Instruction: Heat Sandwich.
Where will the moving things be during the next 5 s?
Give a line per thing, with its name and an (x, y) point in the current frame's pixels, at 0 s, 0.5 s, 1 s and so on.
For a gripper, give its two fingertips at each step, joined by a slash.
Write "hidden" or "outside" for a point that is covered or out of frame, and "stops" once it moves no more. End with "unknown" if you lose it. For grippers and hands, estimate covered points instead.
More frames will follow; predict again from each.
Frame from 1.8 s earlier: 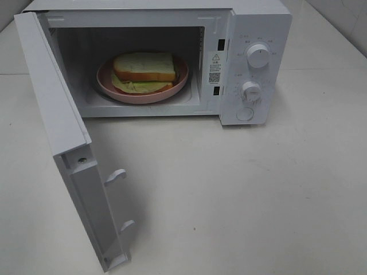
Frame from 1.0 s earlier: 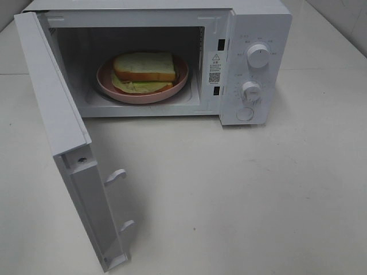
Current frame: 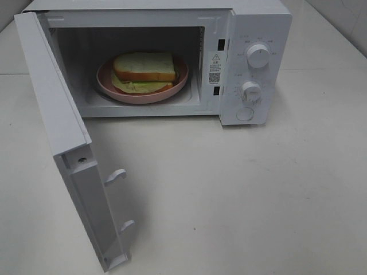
white microwave door: (68, 135) (68, 135) (68, 135) (68, 135) (68, 135) (68, 135) (68, 135) (73, 133) (99, 112) (130, 82) (131, 81)
left gripper: outside outside outside outside outside outside outside outside (67, 83)/(70, 109) (124, 74)/(130, 101) (167, 66)/(176, 93)

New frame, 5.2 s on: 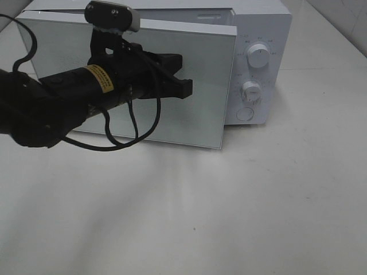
white microwave door: (131, 81) (131, 76) (131, 74) stops
left gripper: (181, 61)/(191, 88) (199, 54)/(212, 77) (214, 53)/(229, 76) (223, 49)/(238, 71) (224, 46)/(240, 67) (219, 46)/(235, 66) (206, 60)/(222, 81) (193, 92)/(208, 114) (172, 101)/(175, 126) (119, 113)/(120, 143) outside

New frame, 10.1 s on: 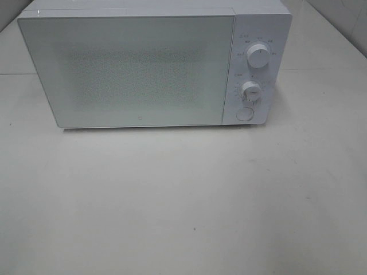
right gripper: outside outside (310, 70)/(307, 50) (291, 81)/(297, 59) (264, 102)/(276, 79) (247, 109)/(264, 89) (243, 103)/(266, 90) (240, 98)/(268, 92) (236, 94)/(267, 91) (233, 91)/(265, 90) (233, 92)/(263, 92)

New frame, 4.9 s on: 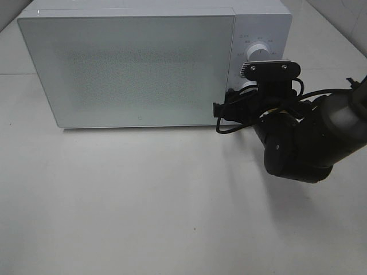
right gripper: (232, 92)/(264, 92) (241, 91)/(260, 91) (241, 91)/(260, 91) (241, 90)/(260, 92) (243, 86)/(259, 96) (247, 82)/(255, 99) (252, 82)/(249, 100) (252, 82)/(249, 100) (252, 80)/(250, 108) (253, 78)/(251, 116) (254, 76)/(252, 123)

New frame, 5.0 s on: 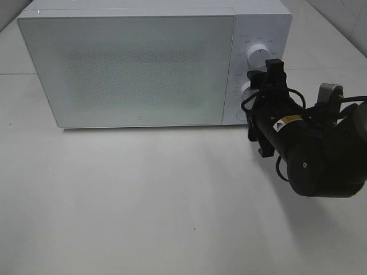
right gripper: (254, 76)/(252, 123) (237, 105)/(242, 121) (220, 133)/(232, 120) (212, 144)/(226, 120) (253, 142)/(266, 115) (315, 148)/(337, 119) outside outside outside outside outside

